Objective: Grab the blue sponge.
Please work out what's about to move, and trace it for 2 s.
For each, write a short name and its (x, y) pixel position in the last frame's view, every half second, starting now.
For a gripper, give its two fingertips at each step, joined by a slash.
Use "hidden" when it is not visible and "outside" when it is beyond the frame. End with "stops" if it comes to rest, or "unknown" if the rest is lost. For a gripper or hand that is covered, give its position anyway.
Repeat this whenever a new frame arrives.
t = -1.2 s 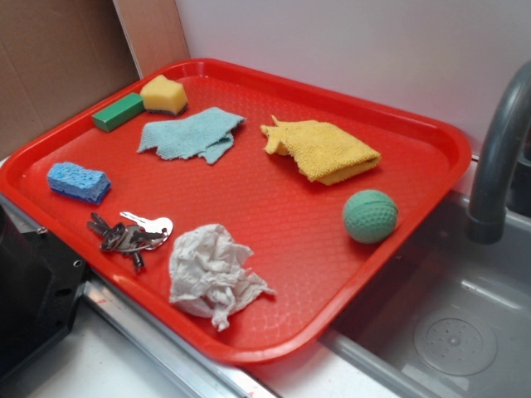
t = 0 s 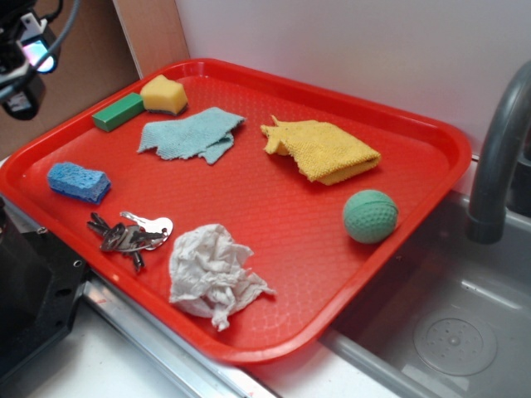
blue sponge: (78, 182) (79, 182) (77, 182) (74, 159) (78, 87)
robot's right gripper: (58, 70)/(49, 105) (74, 128)/(56, 164) (112, 173)/(95, 207) (107, 157)/(96, 180) (129, 50)/(142, 71)

